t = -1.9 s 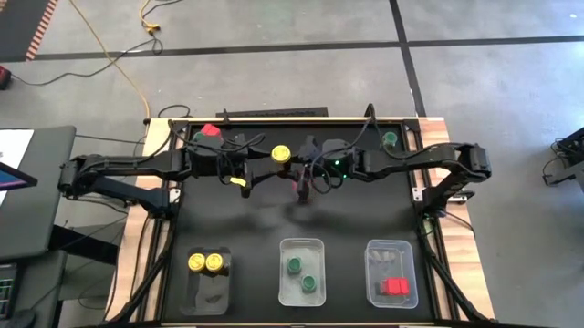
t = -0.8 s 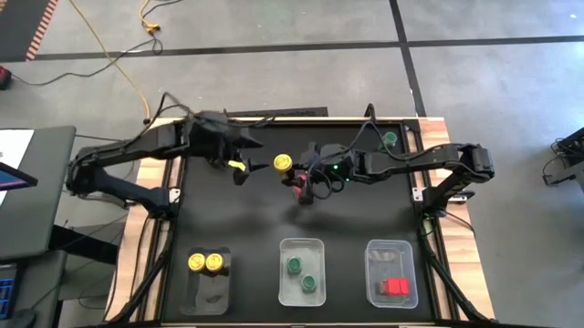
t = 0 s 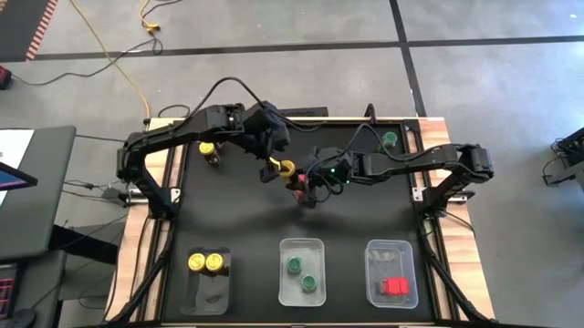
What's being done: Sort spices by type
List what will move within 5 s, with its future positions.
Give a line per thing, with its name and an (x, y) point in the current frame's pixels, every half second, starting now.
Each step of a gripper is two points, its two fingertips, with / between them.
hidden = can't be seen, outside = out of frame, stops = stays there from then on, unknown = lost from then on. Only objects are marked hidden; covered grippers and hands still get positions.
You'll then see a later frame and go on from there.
yellow-capped spice jar: (287, 172) (288, 167) (287, 168) (287, 167) (288, 167) (288, 167) (289, 167) (290, 164) (277, 173) (254, 209) (218, 258)
robot's left gripper: (287, 153)/(288, 171) (287, 151)/(289, 170) (286, 153)/(287, 171) (291, 157)/(292, 175) (288, 161)/(289, 175) (288, 163)/(289, 175) (288, 165)/(289, 177) (289, 163)/(291, 174) (274, 173)/(276, 185) (251, 204)/(254, 217) (212, 261)/(217, 275)
robot's right gripper: (286, 184)/(289, 172) (286, 181)/(290, 169) (286, 180)/(289, 168) (285, 180)/(288, 168) (285, 180)/(288, 168) (285, 181)/(288, 168) (286, 183)/(289, 168) (294, 178)/(301, 160) (326, 183)/(335, 165) (336, 201)/(348, 183) (338, 218)/(350, 202)

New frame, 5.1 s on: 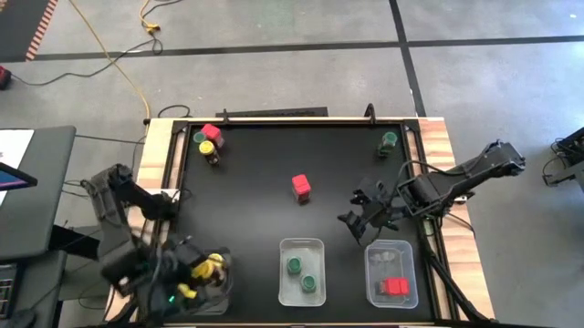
yellow-capped spice jar: (211, 269) (201, 277) (202, 283) (203, 289) stops
robot's left gripper: (203, 270)/(209, 283) (191, 281)/(200, 290) (195, 291)/(202, 302) (198, 287)/(200, 302) (193, 291)/(194, 305) (195, 288)/(196, 303) (194, 287)/(196, 304) (194, 287)/(196, 303) (190, 284)/(193, 304) (189, 281)/(193, 304) (180, 276)/(184, 300)

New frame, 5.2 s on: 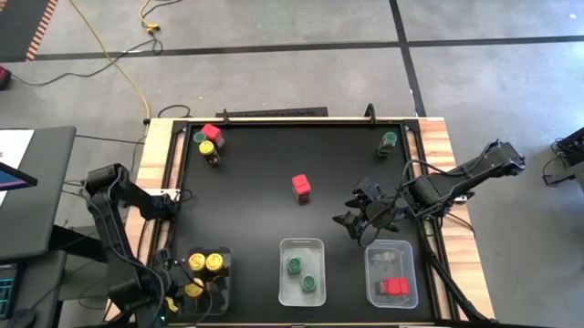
robot's left gripper: (177, 273)/(181, 297) (181, 243)/(193, 260) (200, 201)/(217, 213) (208, 174)/(228, 179) (189, 144)/(210, 142) (194, 135)/(213, 131) (192, 138)/(210, 135) (192, 139)/(210, 135) (191, 147)/(209, 142) stops
robot's right gripper: (333, 220)/(346, 205) (333, 220)/(345, 205) (335, 212)/(348, 196) (340, 200)/(351, 181) (337, 187)/(350, 171) (338, 179)/(352, 164) (341, 181)/(355, 166) (342, 181)/(356, 166) (342, 186)/(354, 169) stops

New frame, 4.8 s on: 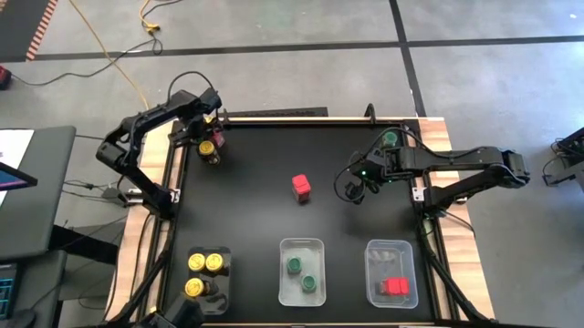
green-capped spice jar: hidden hidden hidden (202, 138) (221, 152) (240, 166) (253, 188) (260, 211) (263, 219) (270, 216) (287, 219)
robot's left gripper: (194, 145)/(205, 141) (190, 148)/(201, 145) (189, 145)/(201, 141) (191, 134)/(202, 130) (207, 126)/(219, 125) (231, 148)/(239, 154) (254, 173)/(252, 186) (264, 205)/(254, 213) (265, 214)/(254, 219) (272, 207)/(260, 212) (290, 213)/(278, 221)
robot's right gripper: (344, 188)/(356, 171) (344, 188)/(356, 171) (343, 190)/(355, 173) (340, 189)/(352, 172) (340, 190)/(351, 173) (341, 203)/(351, 184) (340, 209)/(350, 192) (328, 207)/(341, 194) (329, 215)/(341, 202) (331, 222)/(342, 208) (332, 223)/(343, 208)

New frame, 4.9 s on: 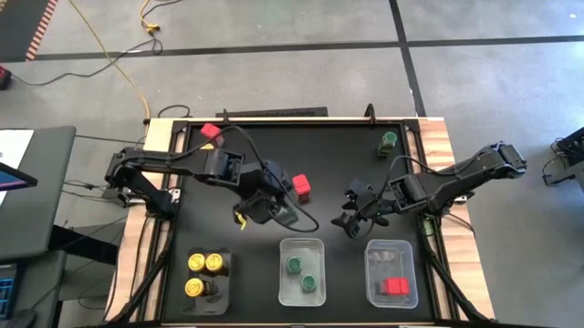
green-capped spice jar: (286, 215) (295, 236) (293, 248) (290, 248) hidden hidden hidden hidden hidden hidden hidden
robot's left gripper: (287, 208)/(275, 215) (296, 231)/(284, 236) (296, 243)/(282, 247) (293, 246)/(280, 250) (295, 254)/(281, 256) (294, 255)/(281, 256) (299, 255)/(286, 256) (299, 255)/(285, 256) (303, 255)/(288, 256) (301, 254)/(287, 256) (301, 253)/(284, 256)
robot's right gripper: (331, 222)/(342, 208) (335, 226)/(346, 211) (339, 232)/(349, 215) (340, 232)/(350, 215) (340, 233)/(351, 217) stops

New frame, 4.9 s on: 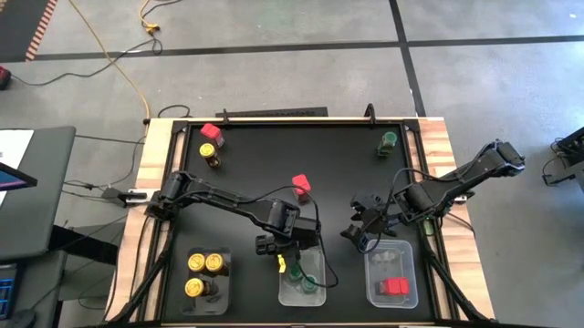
robot's left gripper: (301, 253)/(284, 256) (302, 247)/(284, 251) (276, 235)/(260, 245) (260, 201)/(254, 220) (241, 184)/(244, 201) stops
robot's right gripper: (341, 235)/(352, 220) (341, 235)/(352, 220) (343, 236)/(352, 218) (331, 246)/(336, 225) (323, 266)/(321, 241) (317, 283)/(315, 258) (304, 294)/(304, 270) (310, 297)/(310, 273) (311, 297)/(311, 274) stops

